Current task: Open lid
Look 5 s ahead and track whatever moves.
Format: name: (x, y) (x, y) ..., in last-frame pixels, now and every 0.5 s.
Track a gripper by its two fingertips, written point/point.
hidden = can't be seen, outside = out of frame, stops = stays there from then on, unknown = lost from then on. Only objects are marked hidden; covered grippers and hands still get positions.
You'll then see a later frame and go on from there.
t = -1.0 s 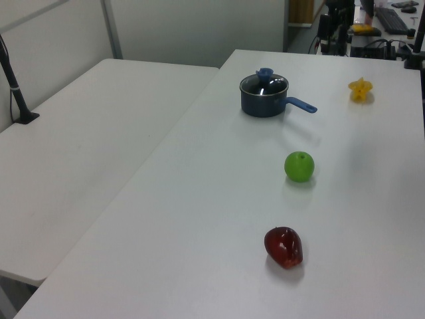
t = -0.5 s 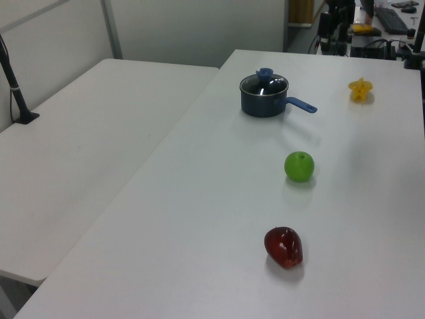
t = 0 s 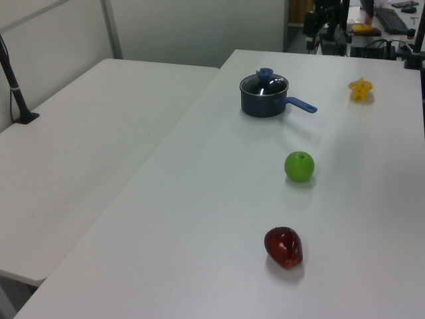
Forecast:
glass lid with blue knob: (264, 83) (264, 83) (264, 83) (264, 83) (264, 83) (264, 83) (266, 80) (286, 65) (306, 57) (306, 70) (306, 81)
gripper: (327, 42)/(309, 50) (288, 54)/(267, 58) (274, 54)/(254, 56) (268, 57)/(248, 59) (271, 69)/(251, 73) (272, 73)/(254, 78) (271, 73)/(257, 77) (289, 51)/(275, 53) (315, 45)/(301, 47) (312, 65)/(299, 67) (311, 74)/(299, 76)

